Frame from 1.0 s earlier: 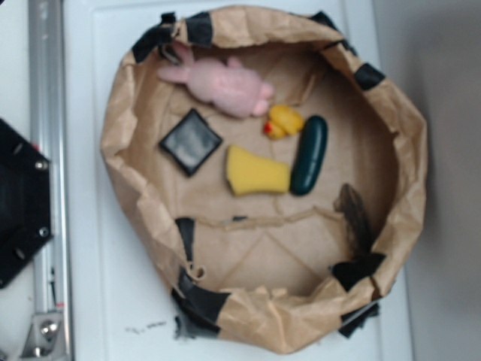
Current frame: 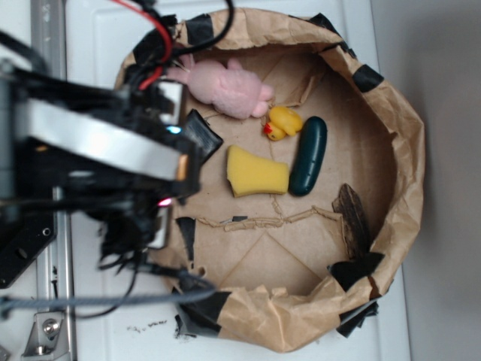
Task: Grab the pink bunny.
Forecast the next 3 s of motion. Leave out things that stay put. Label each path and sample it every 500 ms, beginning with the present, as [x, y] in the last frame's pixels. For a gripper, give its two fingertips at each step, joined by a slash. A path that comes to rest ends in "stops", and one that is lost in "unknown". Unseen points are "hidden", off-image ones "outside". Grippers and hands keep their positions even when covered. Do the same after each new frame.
black square pouch: [191, 141] hidden hidden [192, 131] [187, 128] [183, 128] hidden
yellow sponge: [256, 172] [257, 172] [261, 169] [265, 166] [262, 170] [260, 174] [260, 175]
black robot gripper: [174, 102]/[159, 227] [222, 78]/[207, 189] [233, 71]/[215, 174] [244, 65]/[222, 159] [251, 52]/[232, 129] [240, 73]/[227, 131] [227, 102]/[218, 159]

